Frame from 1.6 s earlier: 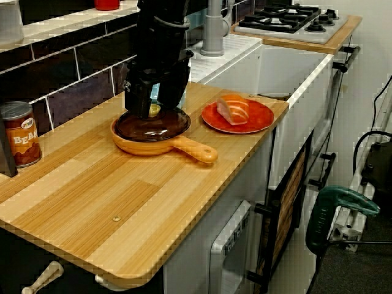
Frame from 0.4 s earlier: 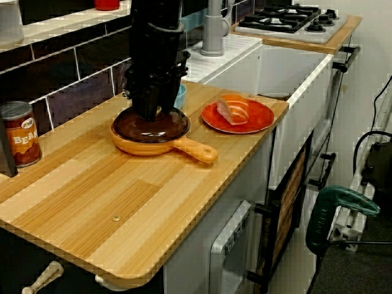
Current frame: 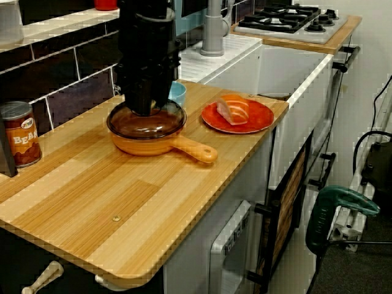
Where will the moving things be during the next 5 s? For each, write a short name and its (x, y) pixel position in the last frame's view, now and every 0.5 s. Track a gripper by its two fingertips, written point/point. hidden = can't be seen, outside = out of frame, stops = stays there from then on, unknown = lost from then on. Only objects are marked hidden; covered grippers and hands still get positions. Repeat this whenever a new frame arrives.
brown transparent lid with yellow knob: (146, 118) (117, 131) (96, 151) (89, 183) (90, 195) (92, 201) stops
black robot gripper: (140, 113)/(156, 106) (112, 125)/(128, 116) (92, 145)/(109, 135) (85, 178)/(102, 167) (80, 184)/(102, 166) (76, 183)/(104, 157) (94, 166)/(123, 143) (117, 147)/(147, 129) (139, 132)/(170, 117) (155, 134)/(186, 120) (167, 147)/(197, 134)

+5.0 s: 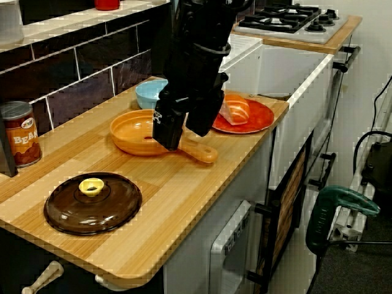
orange toy frying pan: (156, 135) (156, 135) (157, 135) (151, 137) (145, 139) (139, 132) (135, 118) (131, 104) (136, 89) (143, 80) (149, 76)
black robot gripper: (167, 147)/(197, 134) (170, 153)/(200, 139) (174, 159)/(203, 145) (172, 163)/(197, 149) (170, 168)/(191, 153) (168, 162)/(188, 147) (166, 149)/(188, 135) (164, 136)/(188, 123) (169, 121)/(193, 109) (174, 113)/(199, 102) (178, 109)/(204, 100)

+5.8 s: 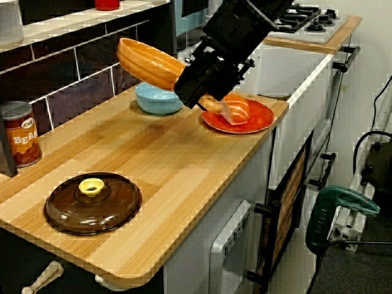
orange toy frying pan: (159, 70) (144, 81) (129, 92) (118, 104) (112, 115) (118, 124) (132, 129) (144, 134) stops
black robot gripper: (185, 104)/(213, 97) (171, 114)/(197, 104) (158, 124)/(182, 111) (148, 134)/(172, 120) (142, 146)/(165, 130) (146, 152)/(168, 137) (157, 155)/(179, 142) (167, 154)/(190, 143) (170, 141)/(198, 130) (173, 127)/(206, 117) (178, 118)/(215, 109)

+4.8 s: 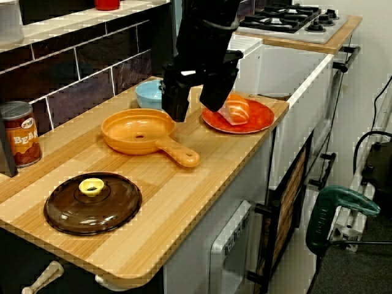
toy salmon sushi: (233, 110) (233, 110) (233, 110) (233, 110) (233, 110) (233, 110) (233, 110) (233, 110) (234, 110) (230, 105) (224, 97)
black robot gripper: (175, 119)/(211, 110) (183, 116)/(220, 107) (191, 113)/(229, 105) (195, 110)/(232, 102) (198, 106)/(235, 99) (203, 102)/(239, 96) (212, 97)/(245, 90) (220, 95)/(251, 88) (225, 105)/(256, 99) (221, 108)/(251, 101) (212, 106)/(240, 98)

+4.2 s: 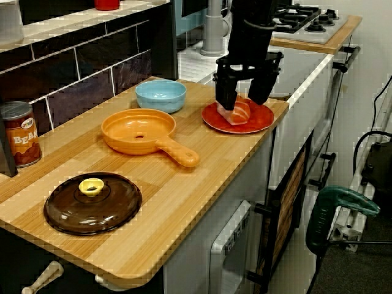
toy salmon sushi: (234, 110) (228, 102) (222, 94) (212, 91) (186, 104) (160, 118) (135, 131) stops
black robot gripper: (227, 109)/(257, 103) (217, 107)/(247, 100) (208, 105)/(236, 97) (196, 105)/(223, 96) (169, 113)/(199, 104) (143, 120)/(176, 111) (117, 128)/(153, 118) (114, 131)/(151, 119) (108, 139)/(146, 125) (97, 155)/(136, 137) (87, 170)/(126, 149)

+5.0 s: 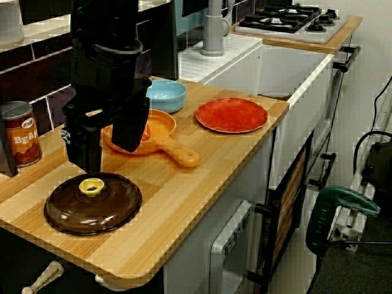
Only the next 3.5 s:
black robot gripper: (87, 170)/(126, 149) (82, 180)/(120, 159) (77, 191)/(115, 168) (78, 195)/(112, 174) (83, 195)/(111, 178) (87, 195)/(111, 182) (91, 189)/(111, 178) (93, 173)/(113, 162)

